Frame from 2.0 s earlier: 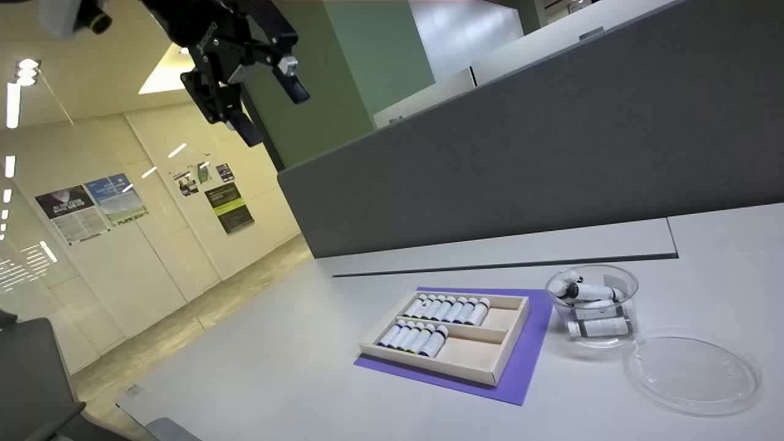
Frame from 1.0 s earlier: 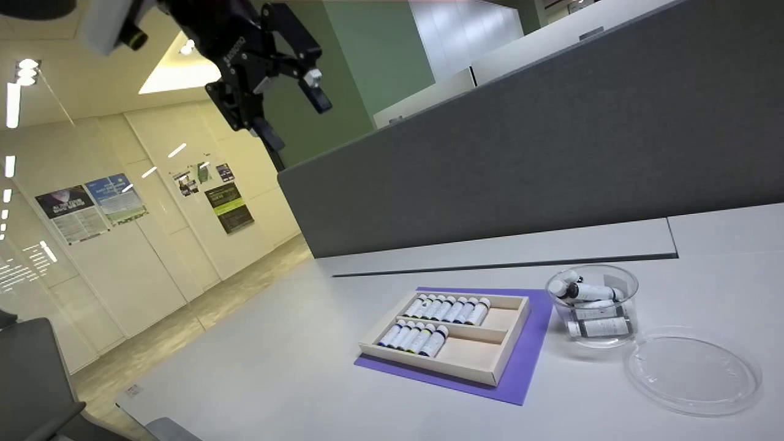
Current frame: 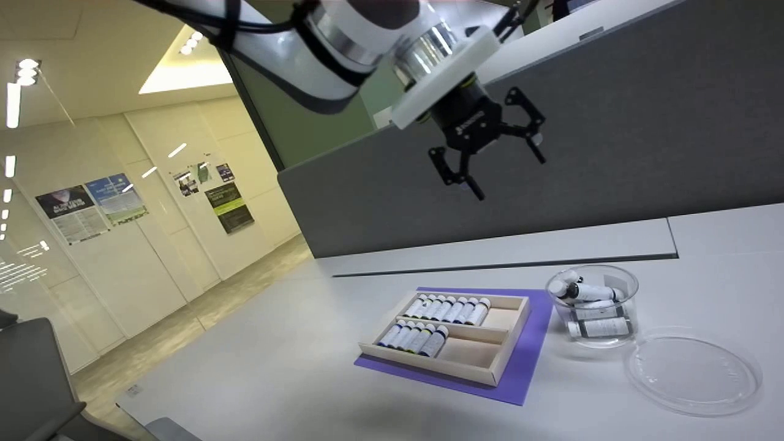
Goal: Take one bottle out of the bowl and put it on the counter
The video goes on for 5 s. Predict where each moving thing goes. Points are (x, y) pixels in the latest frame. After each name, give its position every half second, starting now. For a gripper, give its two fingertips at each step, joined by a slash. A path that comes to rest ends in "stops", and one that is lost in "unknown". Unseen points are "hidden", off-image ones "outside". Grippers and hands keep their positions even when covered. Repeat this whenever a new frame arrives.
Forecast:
gripper: (540, 164)/(484, 198) (572, 164)/(516, 201) (591, 194)/(533, 229) (625, 225)/(569, 261) (622, 249)/(575, 284) (617, 255)/(574, 290) (624, 256)/(592, 297) (620, 250)/(594, 294) (618, 242)/(593, 289) (601, 253)/(573, 299) (599, 259)/(571, 301)

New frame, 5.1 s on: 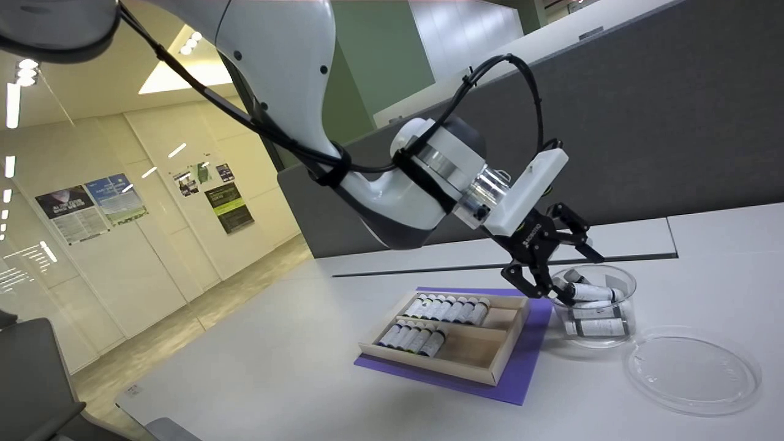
small white bottle with white cap: (594, 292) (592, 290) (583, 284) (583, 225) (604, 182) (710, 220) (745, 271) (782, 314) hidden hidden hidden
small white-labelled bottle: (597, 327) (596, 327) (582, 321) stops
gripper: (599, 262)/(573, 302) (595, 281)/(585, 295) (590, 282)/(584, 290) (583, 231)/(576, 239) (590, 167)/(581, 176) (699, 195)/(684, 207) (737, 245)/(719, 257) outside outside outside outside

